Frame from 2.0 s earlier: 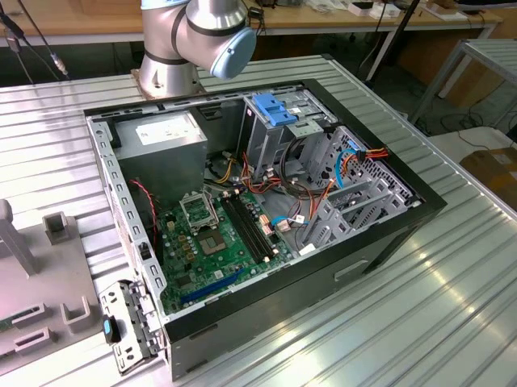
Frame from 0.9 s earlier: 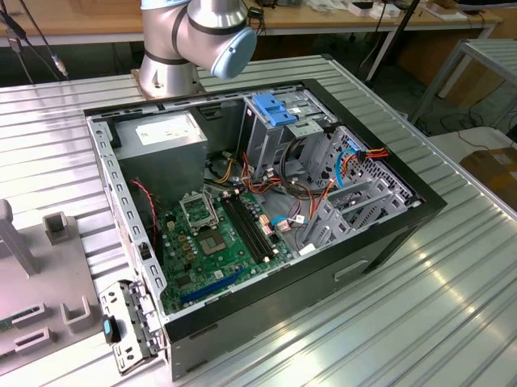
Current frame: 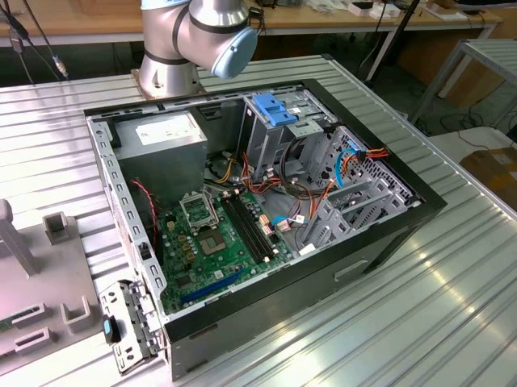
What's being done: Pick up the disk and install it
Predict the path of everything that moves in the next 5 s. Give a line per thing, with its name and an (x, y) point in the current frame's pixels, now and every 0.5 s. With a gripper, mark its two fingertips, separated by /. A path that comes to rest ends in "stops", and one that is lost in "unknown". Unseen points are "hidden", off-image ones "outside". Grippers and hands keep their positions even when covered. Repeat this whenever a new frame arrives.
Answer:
hard disk in blue caddy: hidden hidden hidden hidden (3, 103) (10, 92) (16, 81) (23, 70) (29, 59) (35, 58) (42, 58)

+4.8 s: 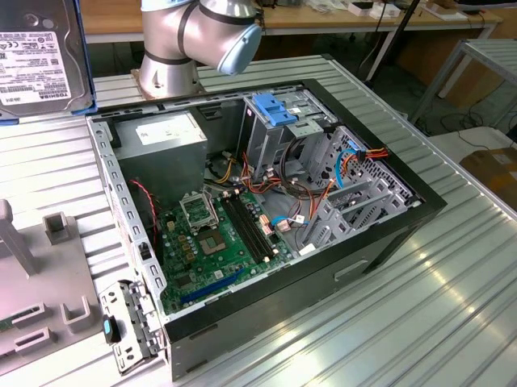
hard disk in blue caddy: (40, 58) (45, 57) (53, 55) (61, 54) (71, 53) (81, 52) (91, 52) (101, 51) (111, 51) (122, 51) (132, 51)
gripper: outside outside (0, 1)/(3, 16) (14, 1)/(18, 16) (26, 1)/(31, 15) (38, 1)/(43, 15) (53, 1)/(58, 15) (64, 1)/(70, 15) (79, 1)/(86, 15) (91, 2)/(97, 15) (104, 2)/(111, 15)

